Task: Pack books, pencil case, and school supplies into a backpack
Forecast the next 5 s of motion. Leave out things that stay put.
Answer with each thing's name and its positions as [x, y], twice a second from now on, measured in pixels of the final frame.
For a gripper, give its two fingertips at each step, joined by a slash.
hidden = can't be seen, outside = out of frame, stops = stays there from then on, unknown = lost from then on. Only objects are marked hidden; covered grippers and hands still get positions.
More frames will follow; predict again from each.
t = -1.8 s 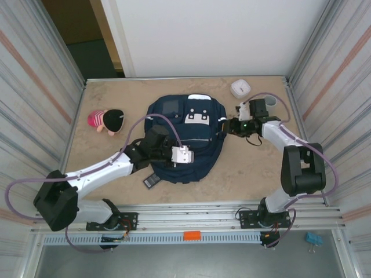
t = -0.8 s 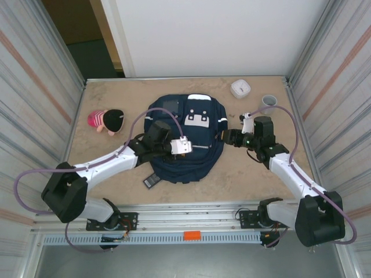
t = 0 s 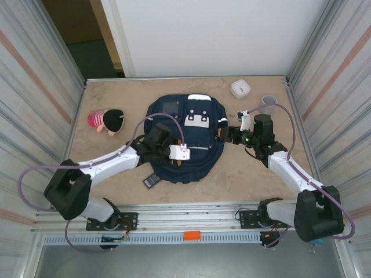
robot's left gripper: [181, 145]/[180, 160] [179, 148]/[180, 149] [175, 148]/[175, 149] [175, 147]/[175, 148] [175, 147]/[175, 148] [174, 146]/[175, 147] [174, 146]/[175, 147] [176, 144]/[176, 145] [181, 141]/[181, 142] [182, 139]/[183, 140] [184, 142]/[185, 143]
robot's right gripper: [219, 130]/[226, 130] [220, 128]/[227, 128] [207, 128]/[213, 129] [200, 141]/[206, 139] [202, 144]/[205, 143] [202, 145]/[204, 144] [202, 146]/[204, 145] [205, 145]/[205, 145] [207, 150]/[207, 149] [209, 150]/[209, 149] [199, 154]/[199, 154]

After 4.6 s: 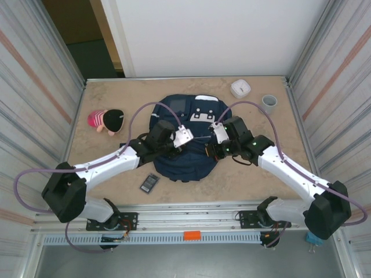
robot's left gripper: [182, 139]/[183, 140] [184, 142]/[185, 143] [188, 145]/[189, 146] [185, 143]/[187, 147] [180, 141]/[188, 148] [182, 144]/[192, 148] [188, 147]/[197, 150] [183, 152]/[193, 153] [188, 152]/[198, 152] [197, 147]/[204, 148] [200, 146]/[203, 147]
robot's right gripper: [207, 150]/[208, 150] [198, 154]/[198, 154] [205, 144]/[211, 146] [205, 137]/[206, 138] [204, 135]/[205, 135] [201, 133]/[202, 133] stops

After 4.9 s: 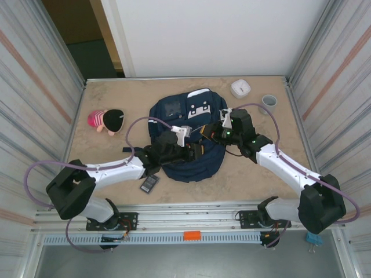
navy blue backpack: [189, 135] [190, 136] [190, 137] [192, 138] [193, 139] [195, 137] stops
robot's left gripper: [200, 147]/[204, 147] [195, 146]/[195, 146] [165, 152]/[165, 152] [169, 153]/[169, 153] [162, 145]/[162, 145] [162, 137]/[165, 137] [138, 159]/[152, 155] [134, 152]/[152, 157] [142, 169]/[161, 174] [146, 179]/[162, 181] [145, 181]/[157, 180]
robot's right gripper: [201, 131]/[202, 132] [201, 131]/[202, 131] [209, 126]/[209, 127] [193, 132]/[197, 136] [199, 129]/[199, 129] [201, 127]/[202, 127] [202, 123]/[207, 127] [213, 130]/[219, 132] [212, 133]/[219, 135] stops

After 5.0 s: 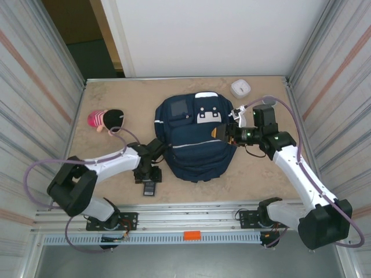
small black calculator: [150, 186] [158, 169] [166, 163] [178, 151] [201, 133] [225, 128] [235, 127] [231, 137] [220, 143] [212, 141] hidden
robot's left gripper: [145, 181]/[157, 180] [152, 164]/[161, 159] [162, 158]/[167, 151] [164, 157]/[170, 148] [174, 141]/[190, 142] [193, 143]/[204, 158] [196, 140]/[203, 149] [195, 136]/[195, 136] [198, 132]/[199, 132] [200, 134]/[200, 135] [203, 135]/[203, 135]
robot's right gripper: [212, 134]/[218, 136] [186, 166]/[194, 164] [169, 172]/[177, 168] [175, 165]/[177, 164] [215, 132]/[216, 132] [235, 132]/[236, 133] [236, 135]/[237, 136] [235, 142]/[236, 143] [217, 158]/[218, 159] [210, 148]/[211, 149] [202, 143]/[203, 145]

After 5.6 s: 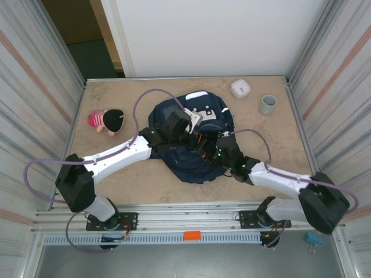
navy blue backpack: [192, 136] [192, 136] [192, 136] [185, 133] [185, 134] [185, 134] [184, 134] [185, 134] [185, 136] [185, 138] [184, 140]
robot's left gripper: [199, 134]/[199, 135] [197, 134]/[198, 134] [198, 135]/[199, 135] [197, 132]/[197, 133] [183, 130]/[195, 135] [160, 151]/[172, 154] [171, 156]/[177, 158] [171, 162]/[177, 165] [182, 168]/[182, 168] [191, 173]/[191, 174] [193, 168]/[200, 178]
robot's right gripper: [195, 145]/[201, 152] [207, 151]/[211, 155] [200, 156]/[203, 158] [195, 143]/[196, 144] [209, 139]/[214, 143] [207, 144]/[213, 151] [205, 146]/[208, 149] [204, 141]/[205, 142] stops

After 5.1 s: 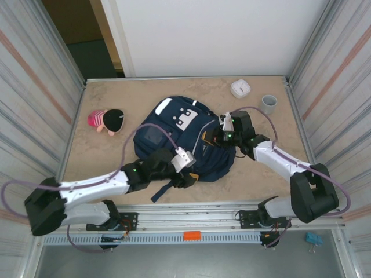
robot's left gripper: [190, 163]/[197, 176] [182, 153]/[184, 169] [186, 153]/[187, 161] [189, 158]/[189, 159] [192, 160]/[193, 161] [191, 160]/[192, 161] [192, 160]/[193, 161] [194, 159]/[194, 160] [195, 156]/[196, 157] [190, 156]/[191, 156] [161, 160]/[174, 160]
robot's right gripper: [203, 137]/[204, 137] [204, 135]/[205, 135] [204, 135]/[205, 135] [209, 131]/[213, 132] [213, 137]/[220, 136] [198, 165]/[206, 161] [195, 164]/[204, 160] [201, 158]/[207, 155] [206, 154]/[207, 154] [214, 150]/[215, 150] [215, 156]/[216, 156]

